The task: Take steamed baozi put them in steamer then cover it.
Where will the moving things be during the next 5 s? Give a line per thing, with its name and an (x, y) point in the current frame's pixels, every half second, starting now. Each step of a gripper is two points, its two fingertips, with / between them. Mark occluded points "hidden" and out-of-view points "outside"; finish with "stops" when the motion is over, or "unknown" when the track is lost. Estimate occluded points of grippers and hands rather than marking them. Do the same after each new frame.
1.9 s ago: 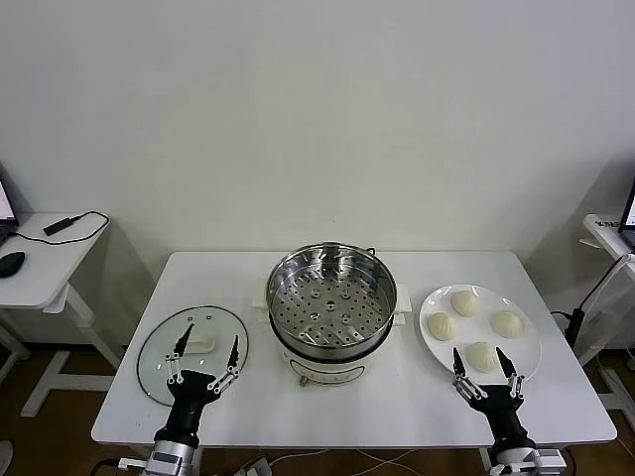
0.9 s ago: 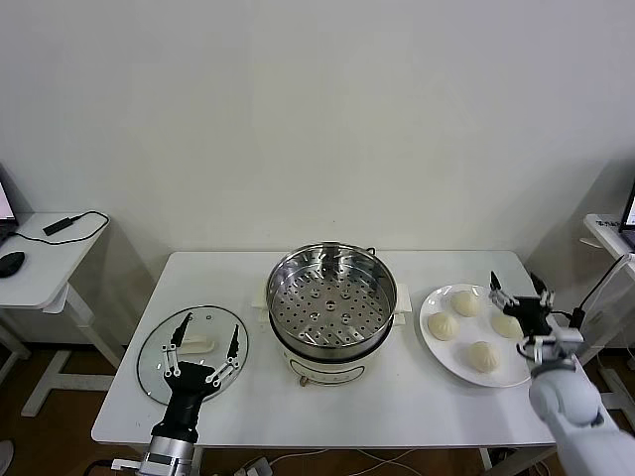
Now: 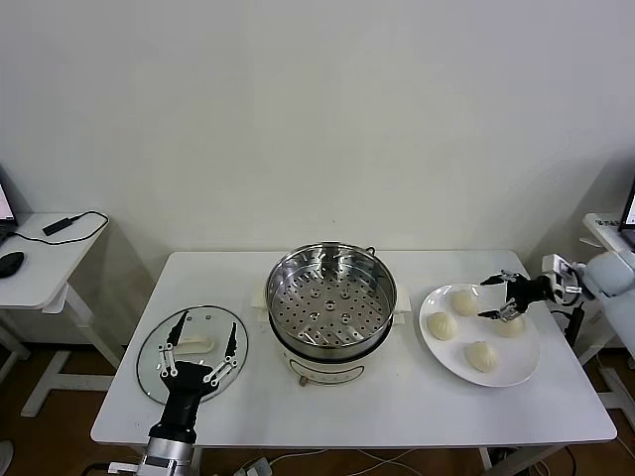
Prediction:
white baozi: (465, 302) (465, 302) (465, 302) (464, 302) (453, 273) (425, 252) (370, 244) (353, 276) (332, 276) stops
robot's right gripper: (486, 287)/(485, 318) (482, 288)/(487, 318) (474, 287)/(478, 316) (469, 291)/(473, 315) (460, 273)/(467, 294) (409, 219)/(427, 237) (361, 247)/(388, 256) (345, 273)/(369, 278) (326, 272)/(353, 277) (335, 256)/(370, 268) (425, 258)/(450, 286)

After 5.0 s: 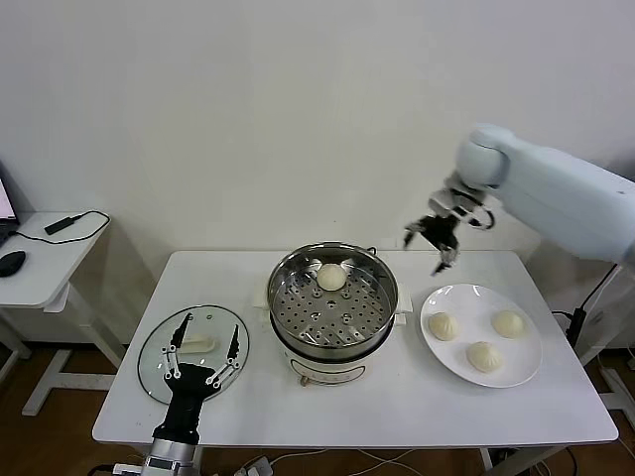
white baozi: (443, 325) (443, 325) (443, 325) (443, 325) (437, 308) (385, 276) (331, 282) (303, 302) stops
robot's right gripper: (425, 258)/(450, 286) (447, 301)/(462, 332) (449, 309)/(460, 340) (449, 313)/(457, 339) (449, 285)/(460, 309) (389, 246)/(404, 270) (325, 272)/(339, 296) (305, 289)/(317, 313) (301, 284)/(317, 317) (384, 259)/(404, 293) (467, 307)/(486, 341)

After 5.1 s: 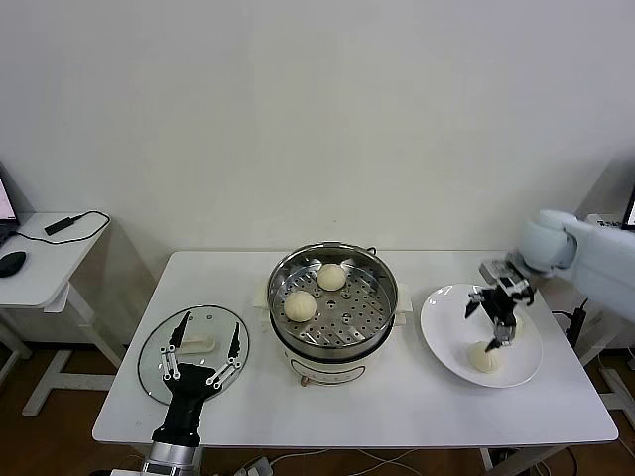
white baozi: (483, 356) (483, 356) (485, 354) (481, 326) (393, 261) (352, 305) (344, 328) stops
robot's right gripper: (474, 318)/(492, 352) (486, 341)/(501, 375) (484, 343)/(493, 367) (474, 316)/(484, 337) (386, 255)/(407, 274) (345, 304)/(372, 309) (333, 328)/(364, 327) (350, 299)/(391, 305) (433, 250)/(461, 282) (496, 277)/(511, 309) (515, 302)/(526, 333)

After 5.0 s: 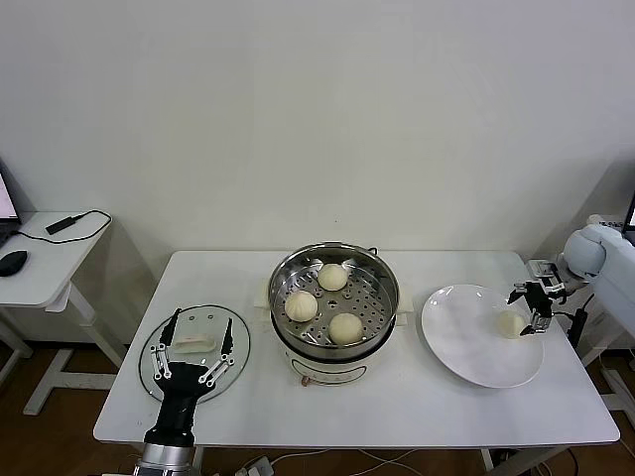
white baozi: (508, 323) (511, 323) (487, 294) (462, 265) (420, 256) (375, 276) (369, 289) (370, 293) stops
robot's left gripper: (177, 310)/(230, 320) (180, 310)/(232, 321) (179, 310)/(231, 320) (180, 306)/(233, 317) (181, 304)/(234, 315) (180, 304)/(233, 314) (177, 304)/(230, 314) (174, 305)/(228, 314) (170, 302)/(225, 311) (177, 289)/(230, 302) (206, 292)/(239, 315)
robot's right gripper: (515, 302)/(526, 333) (515, 307)/(522, 336) (514, 313)/(519, 333) (498, 267)/(506, 289) (419, 236)/(434, 258) (374, 265)/(390, 286) (369, 275)/(384, 296) (372, 275)/(391, 299) (359, 272)/(380, 303) (297, 214)/(293, 255) (415, 175)/(374, 193)

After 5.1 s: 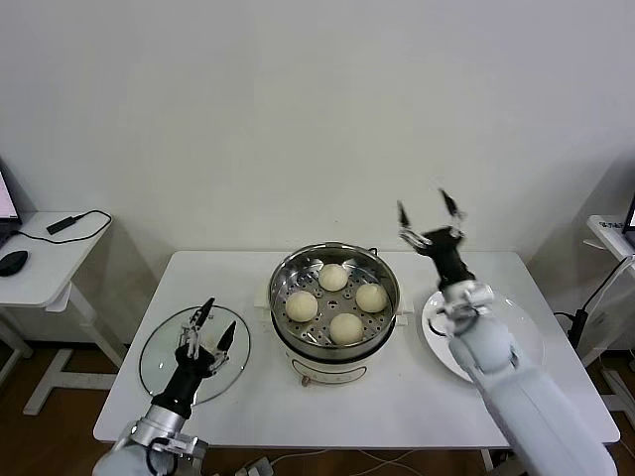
glass lid with white handle: (193, 354) (193, 354) (193, 354) (193, 354) (193, 353) (188, 351) (186, 305) (243, 266) (313, 270) (335, 283) (342, 288)
robot's left gripper: (210, 297)/(236, 320) (211, 316)/(214, 339) (197, 319)/(200, 343) (191, 313)/(198, 337) (193, 314)/(198, 331) (192, 320)/(193, 323) (167, 278)/(169, 281) (224, 223)/(227, 227) (313, 224)/(314, 229) (344, 242)/(345, 246) (352, 248)/(352, 252)
robot's right gripper: (444, 188)/(401, 200) (524, 264)/(478, 263) (529, 299)/(483, 299) (530, 309)/(484, 308) (533, 305)/(487, 304) (530, 301)/(483, 300) (524, 298)/(477, 298) (524, 297)/(478, 296) (519, 302)/(474, 300) stops

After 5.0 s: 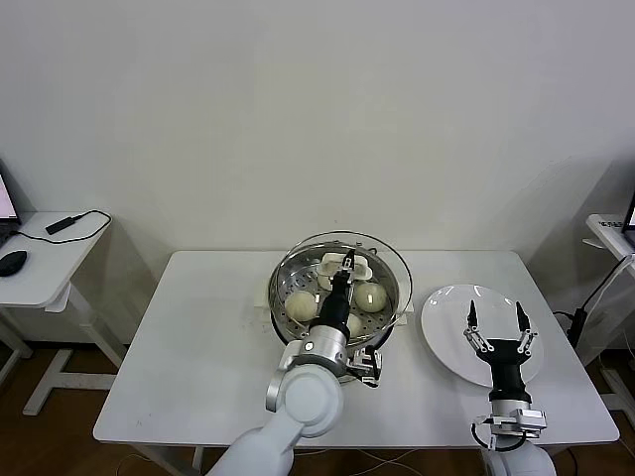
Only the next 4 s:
robot's left gripper: (352, 248)/(352, 252) (349, 252)/(348, 256) (344, 257)/(343, 261) (341, 259)/(341, 262) (343, 252)/(341, 266) (341, 251)/(339, 280) (303, 243)/(319, 276) (248, 260)/(290, 284) (223, 277)/(268, 292)
robot's right gripper: (522, 304)/(476, 302) (522, 304)/(477, 301) (521, 303)/(476, 301) (521, 302)/(476, 300) (520, 302)/(475, 300) (518, 300)/(472, 298) (512, 301)/(468, 300) (509, 309)/(468, 306) (507, 317)/(467, 313)

